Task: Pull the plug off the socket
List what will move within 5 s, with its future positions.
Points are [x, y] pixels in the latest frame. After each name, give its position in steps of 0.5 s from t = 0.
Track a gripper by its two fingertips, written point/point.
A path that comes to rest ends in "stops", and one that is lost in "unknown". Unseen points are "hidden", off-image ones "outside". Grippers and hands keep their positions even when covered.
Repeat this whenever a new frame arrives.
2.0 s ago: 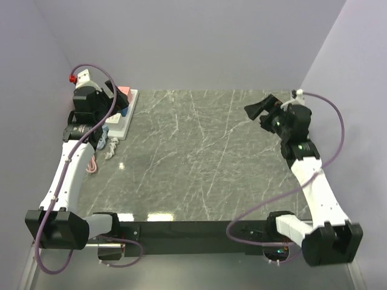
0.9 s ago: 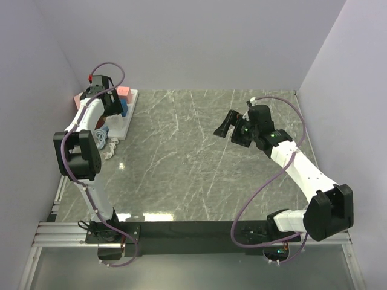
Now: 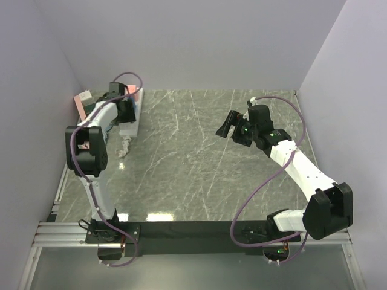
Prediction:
white power strip: [132, 112] [174, 130] [205, 147] [206, 147] [206, 147] [216, 147] [216, 147] [210, 148] [204, 150] stops
pink cube plug: [131, 92] [172, 109] [210, 123] [210, 123] [210, 124] [213, 124] [213, 125] [209, 127] [204, 127] [202, 129] [207, 128]
blue cube plug: [129, 104] [170, 123] [205, 138] [205, 138] [204, 138] [215, 140] [215, 140] [212, 142] [208, 144] [205, 146] [208, 145]
white cube plug: [126, 118] [166, 139] [197, 153] [198, 153] [198, 153] [216, 156] [217, 156] [217, 159] [213, 161] [209, 163] [210, 163]
robot's left gripper: [119, 125]/[132, 122] [153, 144]/[166, 141] [187, 158]/[204, 154] [189, 130]/[191, 129] [193, 142]/[193, 142] [208, 152]/[208, 152] [194, 142]/[194, 142] [188, 148]/[199, 144] [189, 142]/[200, 138] [191, 141]/[199, 138] [195, 140]/[199, 138]
robot's right gripper: [217, 133]/[232, 139] [220, 135]/[236, 141] [219, 130]/[236, 136] [215, 127]/[232, 132] [203, 119]/[221, 124] [204, 126]/[221, 129] [207, 126]/[220, 126] [203, 128]/[215, 130] [198, 129]/[208, 132] [198, 130]/[207, 134] [203, 128]/[212, 133]

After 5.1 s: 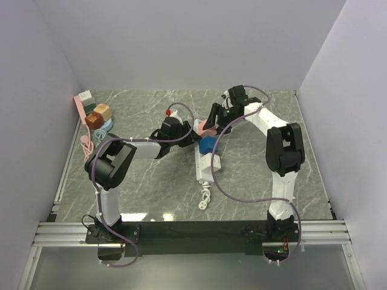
white power strip: [204, 150] [206, 149] [204, 151] [202, 153] [202, 153] [202, 153] [202, 153] [202, 153] [191, 157] [178, 157] [176, 158]
pink cube plug: [207, 128] [213, 127] [232, 114] [251, 104] [258, 124] [255, 132] stops
blue cube plug: [209, 145] [212, 144] [206, 146] [200, 147] [200, 147] [200, 147] [200, 147] [200, 147] [192, 151] [181, 151] [188, 143]
white cube plug: [210, 163] [211, 163] [205, 164] [200, 164] [200, 164] [200, 164] [200, 164] [200, 164] [196, 168] [188, 169] [185, 170]
robot's left gripper: [195, 140]/[200, 138] [200, 138]/[204, 136] [195, 142]/[200, 140] [190, 143]/[193, 142] [189, 145]/[189, 145] [176, 144]/[188, 137] [163, 143]/[177, 134] [157, 147]/[171, 138] [161, 146]/[173, 136] [168, 148]/[179, 140] [174, 143]/[178, 140]
robot's right gripper: [204, 128]/[214, 133] [211, 127]/[220, 131] [208, 131]/[218, 136] [248, 104]/[258, 111] [252, 123]/[263, 129] [248, 108]/[266, 116] [195, 138]/[214, 138] [190, 149]/[206, 149] [187, 152]/[200, 151] [173, 151]/[183, 152] [179, 148]/[188, 150]

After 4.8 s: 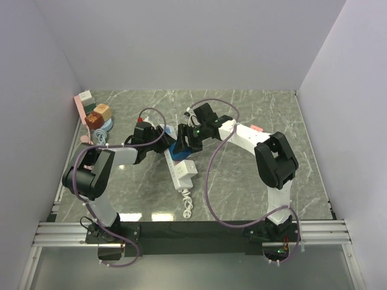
white power strip: [175, 157] [176, 161] [176, 161] [175, 161] [175, 161] [175, 160] [172, 161] [171, 156] [171, 152] stops
blue cube plug: [180, 151] [202, 126] [231, 122] [238, 127] [229, 140] stops
white cube plug: [186, 170] [184, 172] [184, 172] [184, 172] [184, 172] [184, 171] [182, 171] [182, 165] [181, 160] [195, 140] [226, 113]
robot's left gripper: [173, 145]/[177, 142] [171, 150]/[175, 146] [171, 149]/[175, 146] [170, 150]/[175, 146] [170, 149]/[174, 146] [171, 148]/[175, 145] [170, 149]/[174, 146] [167, 155]/[177, 146] [174, 156]/[177, 152] stops
robot's right gripper: [174, 152]/[184, 153] [196, 126]/[206, 129] [228, 116]/[240, 121] [233, 121]/[249, 127] [201, 139]/[217, 142] [178, 165]/[191, 164] [174, 174]/[184, 173] [174, 166]/[184, 166] [172, 158]/[182, 159] [180, 154]/[190, 155] [218, 113]/[230, 117]

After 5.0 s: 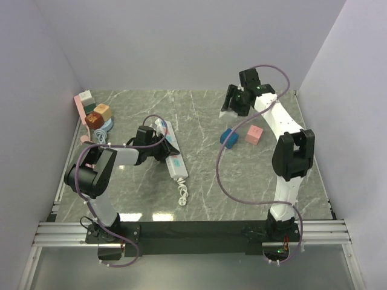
white power strip: [171, 150] [166, 136] [152, 114] [146, 107] [150, 100] stops
white cube plug: [229, 112] [241, 124] [240, 127] stops
robot's left gripper: [175, 156]/[179, 152] [170, 140]/[174, 137] [153, 116]/[156, 113] [152, 110]/[153, 106] [159, 102]/[157, 90] [162, 104]/[157, 87] [167, 117]/[166, 100] [170, 106]/[169, 93] [157, 111]/[166, 97] [86, 108]/[104, 100] [88, 119]/[106, 114]
robot's right gripper: [222, 110]/[234, 115] [236, 122]/[248, 126] [234, 121]/[251, 127] [237, 112]/[254, 120] [232, 117]/[250, 125] [231, 118]/[248, 125] [229, 120]/[247, 127] [228, 122]/[245, 129] [224, 125]/[242, 131] [213, 129]/[231, 135] [210, 131]/[228, 136]

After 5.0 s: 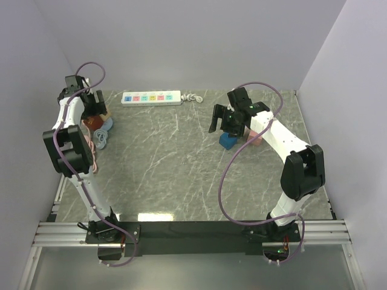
tan cube plug: [103, 112] [105, 112] [106, 112] [106, 112] [106, 113] [112, 118] [173, 145] [189, 160] [189, 161] [188, 163] [185, 160]
reddish-brown cube plug: [94, 120] [98, 120] [98, 120] [97, 120] [98, 122] [107, 127] [160, 149] [175, 158] [175, 158] [175, 157] [173, 151]
round light-blue socket: [102, 124] [104, 123] [105, 123] [105, 123] [106, 124] [112, 128] [168, 155] [181, 166] [182, 167] [180, 167] [176, 163]
robot's left gripper: [88, 119]/[105, 114] [99, 116]/[114, 113] [117, 127]/[131, 125] [92, 111]/[106, 108] [94, 114]/[107, 112] [102, 121]/[115, 118] [157, 140]/[168, 134] [153, 127]/[165, 119] [152, 142]/[164, 134] [150, 147]/[162, 140] [154, 152]/[165, 144]
robot's right gripper: [210, 131]/[228, 136] [209, 131]/[227, 136] [208, 132]/[226, 136] [208, 133]/[226, 137] [208, 134]/[226, 138] [208, 133]/[225, 138] [207, 133]/[225, 137] [188, 146]/[205, 143] [188, 166]/[201, 153] [183, 174]/[192, 162] [176, 166]/[189, 163]

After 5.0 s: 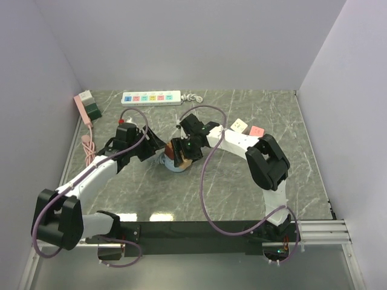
pink cube plug: [256, 135] [256, 135] [256, 135] [256, 135] [256, 135] [256, 135] [262, 138] [266, 139] stops
white cube plug: [239, 127] [239, 127] [239, 127] [239, 127] [239, 127] [239, 129] [250, 132] hidden hidden hidden hidden
tan cube plug: [184, 159] [179, 157] [177, 155] [184, 153] [194, 142] [224, 122] [234, 127] [238, 132] [240, 135] stops
reddish-brown cube plug: [173, 151] [175, 145] [177, 141] [181, 140] [178, 139] [179, 139] [182, 141] [184, 142] [185, 143] [188, 142] [192, 139]
round light-blue socket: [176, 163] [173, 158] [172, 154] [177, 153] [175, 152] [175, 152] [176, 153] [178, 154] [179, 155] [182, 154] [186, 151]
robot's left gripper: [155, 153]/[166, 145] [157, 161]/[167, 151] [165, 152]/[169, 148] [168, 153]/[172, 150] [165, 150]/[169, 147] [165, 150]/[169, 147] [168, 150]/[172, 147] [170, 150]/[174, 147] [170, 150]/[175, 147] [172, 151]/[176, 148] [175, 146]/[180, 144]
robot's right gripper: [175, 165]/[188, 163] [167, 157]/[179, 162] [167, 156]/[178, 161] [175, 156]/[187, 159] [186, 146]/[198, 146] [217, 122]/[229, 125] [224, 129]/[239, 133] [209, 114]/[226, 120] [181, 137]/[197, 144] [178, 145]/[189, 150] [184, 138]/[195, 142]

